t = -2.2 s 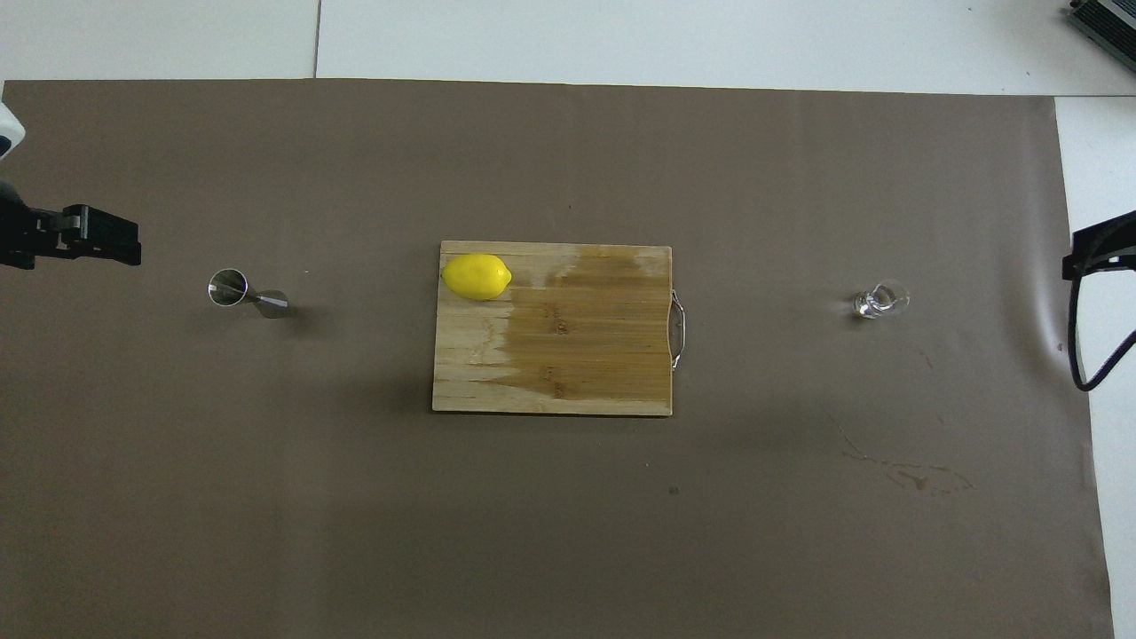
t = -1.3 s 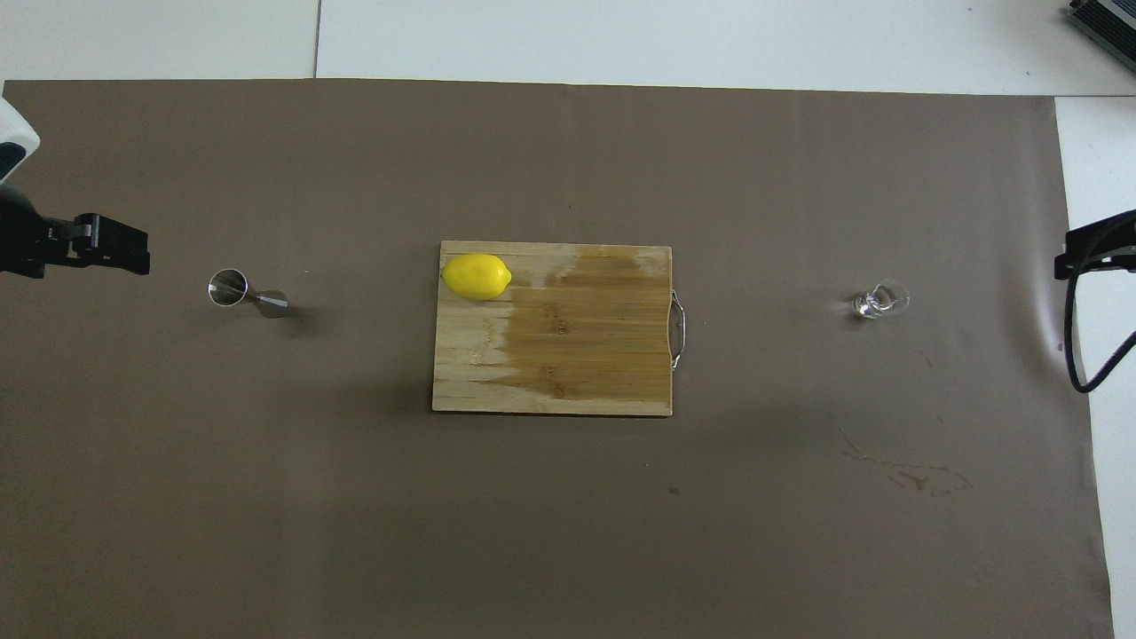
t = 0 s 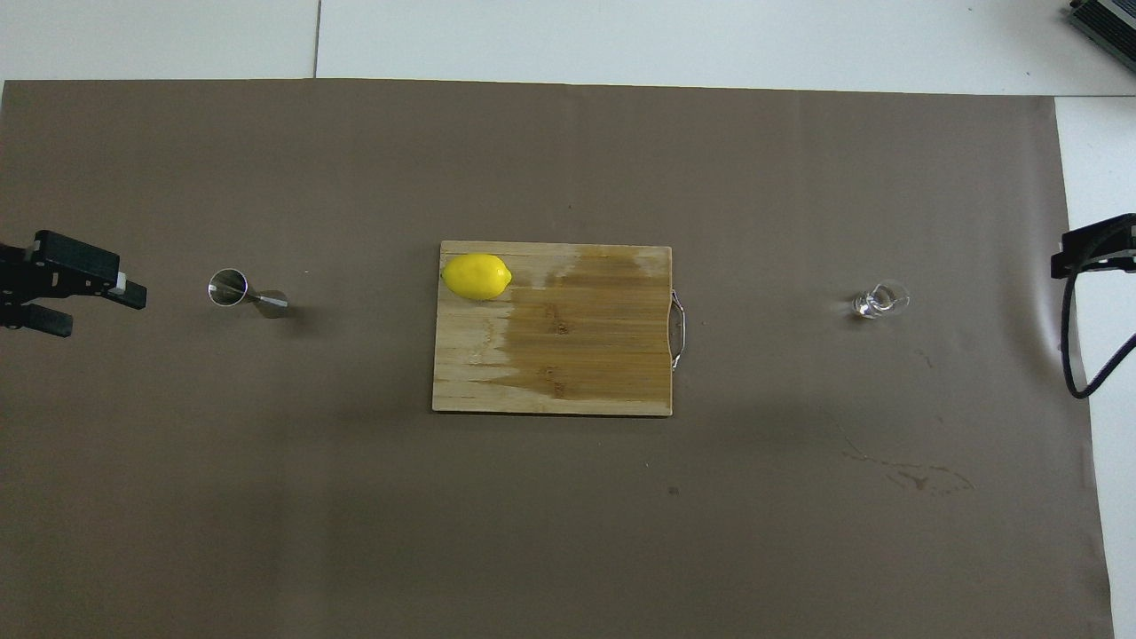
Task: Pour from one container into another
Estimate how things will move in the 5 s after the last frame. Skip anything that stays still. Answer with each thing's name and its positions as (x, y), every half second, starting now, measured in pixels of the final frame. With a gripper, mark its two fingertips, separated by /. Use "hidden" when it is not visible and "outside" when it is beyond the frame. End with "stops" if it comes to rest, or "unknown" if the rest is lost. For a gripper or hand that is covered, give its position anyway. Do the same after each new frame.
robot's left gripper: (145, 276)/(86, 311) (174, 260)/(127, 307) (228, 242)/(192, 302) (237, 224)/(208, 294) (219, 234)/(197, 303) (205, 219)/(189, 286) (210, 224)/(195, 287) (220, 227)/(204, 291) (217, 231)/(204, 296) stops

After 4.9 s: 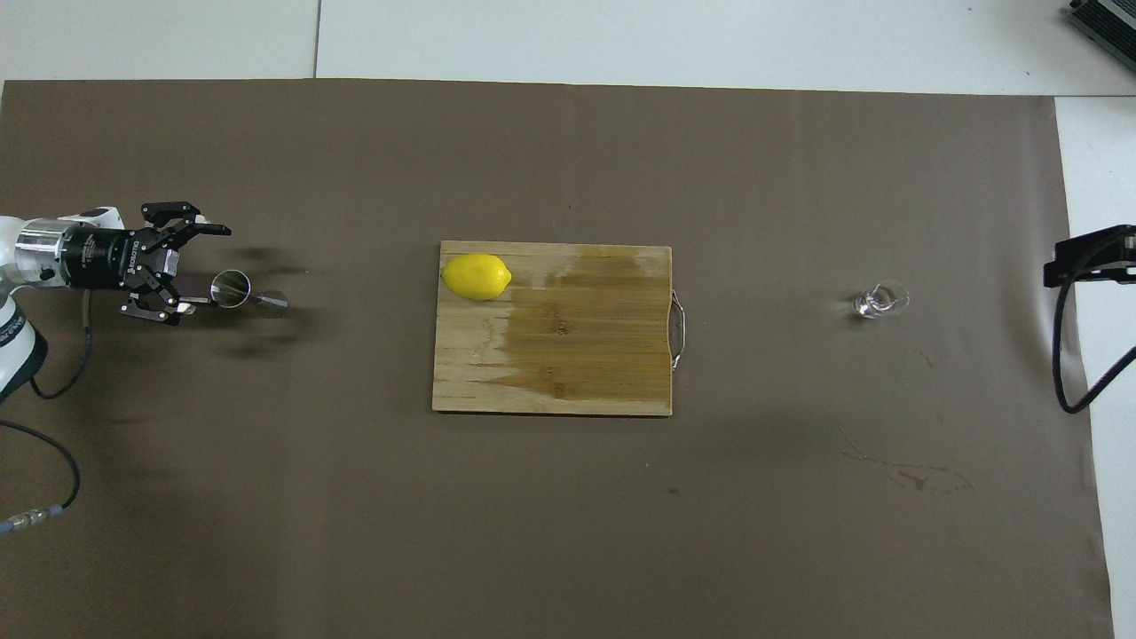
robot's left gripper: (221, 232)/(210, 299) (218, 232)/(208, 299) (213, 233)/(202, 300) (211, 233)/(201, 299) (215, 223)/(205, 290) (214, 228)/(202, 295) (220, 244)/(205, 309) (226, 249)/(211, 314) (235, 253)/(220, 318) stops

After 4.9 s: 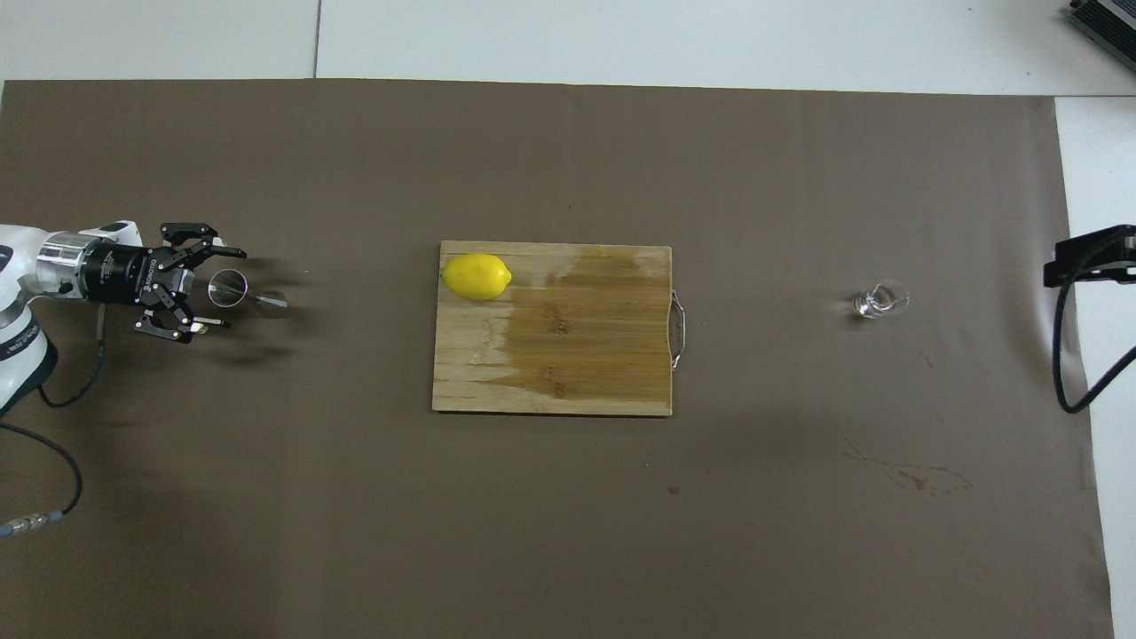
steel jigger: (247, 293) (247, 293) (247, 293) (247, 293) (248, 293) (255, 291) (288, 277) (360, 257) (419, 262) (478, 270) (531, 275)
robot's left gripper: (239, 255)/(224, 320) (236, 257)/(222, 320) (238, 265)/(228, 313) (239, 270)/(231, 308) (240, 271)/(233, 307) (249, 268)/(240, 304) (291, 243)/(281, 281) (358, 228)/(346, 268) (433, 237)/(423, 278) (495, 245)/(489, 286) (538, 250)/(536, 290)

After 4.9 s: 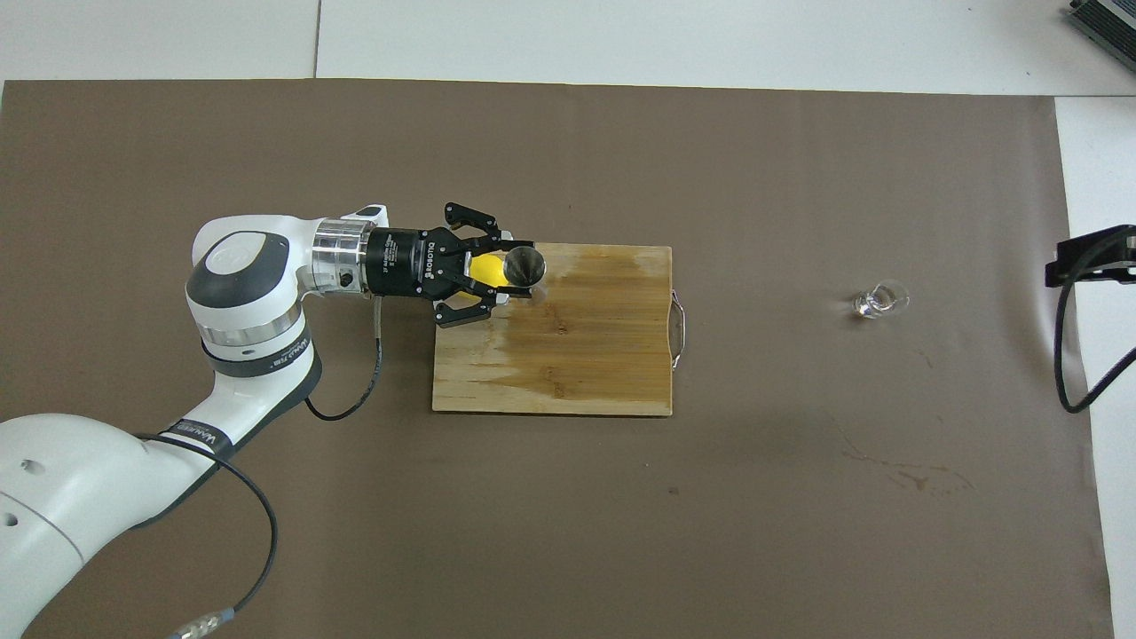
steel jigger: (525, 270) (542, 288) (549, 302) (558, 311) (561, 314) stops
robot's left gripper: (530, 246)/(527, 286) (543, 264)/(542, 303) (555, 280)/(553, 318) (562, 288)/(560, 326) (568, 294)/(565, 331) (568, 288)/(564, 339) (558, 274)/(553, 341) (524, 253)/(520, 320) (467, 201)/(455, 273) (451, 194)/(425, 263) (445, 208)/(397, 259)
robot's right gripper: outside/(1056, 274) outside/(1063, 275) outside/(1050, 292) (1127, 293)/(1032, 281) (1086, 264)/(999, 267) (1046, 249)/(975, 267) (1024, 242)/(979, 272) (999, 243)/(968, 286) (957, 258)/(939, 309) (918, 276)/(909, 331) (902, 273)/(895, 329)

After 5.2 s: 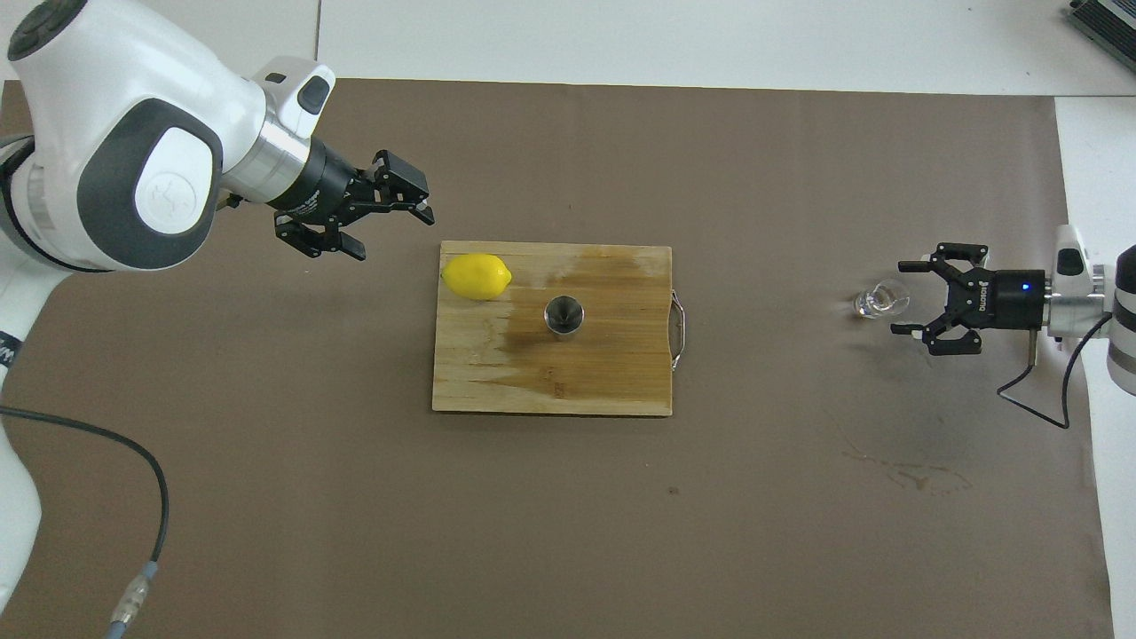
small clear glass: (882, 300) (882, 300) (882, 300) (882, 300) (882, 300) (882, 297) (881, 295) (880, 293) (882, 259) (827, 237) (750, 242)
robot's left gripper: (426, 215)/(364, 249) (385, 227)/(307, 235) (318, 224)/(235, 219) (243, 271)/(146, 264) (183, 328)/(84, 325) (140, 321)/(41, 323) (142, 330)/(43, 332) (141, 330)/(41, 332) (143, 331)/(45, 334) (134, 329)/(37, 332) (113, 330)/(13, 330)
robot's right gripper: (897, 268)/(891, 325) (890, 266)/(884, 322) (879, 262)/(874, 318) (879, 262)/(874, 316) (880, 265)/(875, 314) (877, 269)/(873, 310) (876, 270)/(872, 308) (873, 274)/(870, 304) (876, 244)/(871, 275) (826, 216)/(820, 252) (734, 227)/(727, 262)

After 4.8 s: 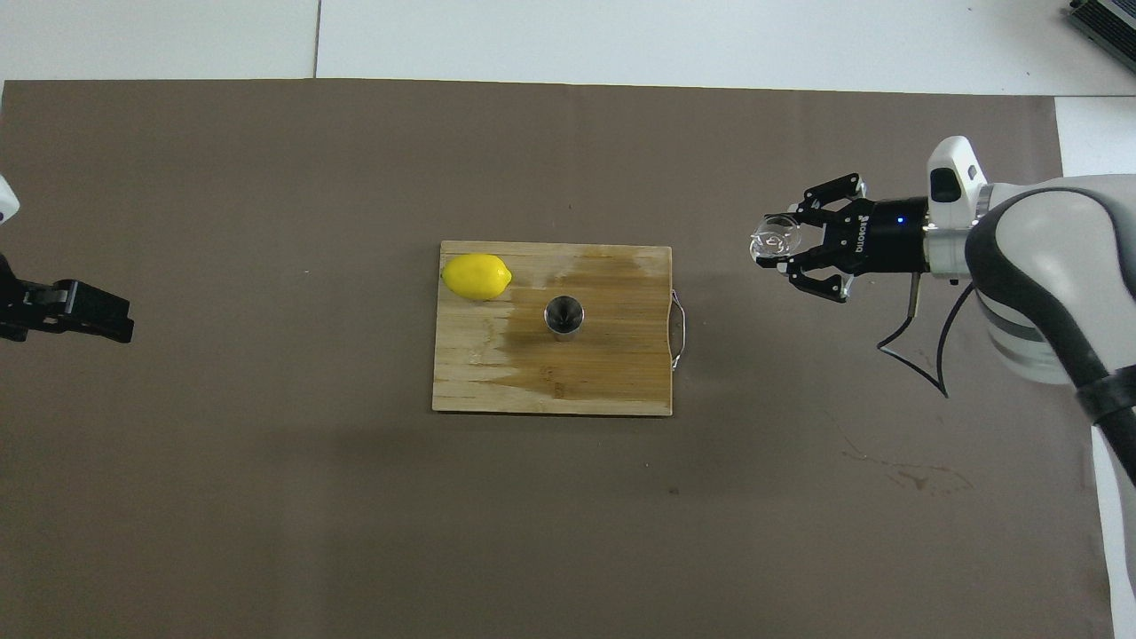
small clear glass: (776, 240) (713, 245) (638, 264) (612, 286) (614, 294) (609, 301) (607, 304) (602, 306) (598, 303) (595, 293) (589, 294)
robot's right gripper: (767, 222)/(761, 258) (704, 229)/(696, 264) (633, 247)/(624, 283) (608, 270)/(600, 306) (615, 279)/(606, 315) (612, 288)/(602, 324) (620, 290)/(610, 326) (609, 292)/(597, 328) (607, 288)/(595, 325) (606, 277)/(593, 312) (603, 268)/(590, 302)

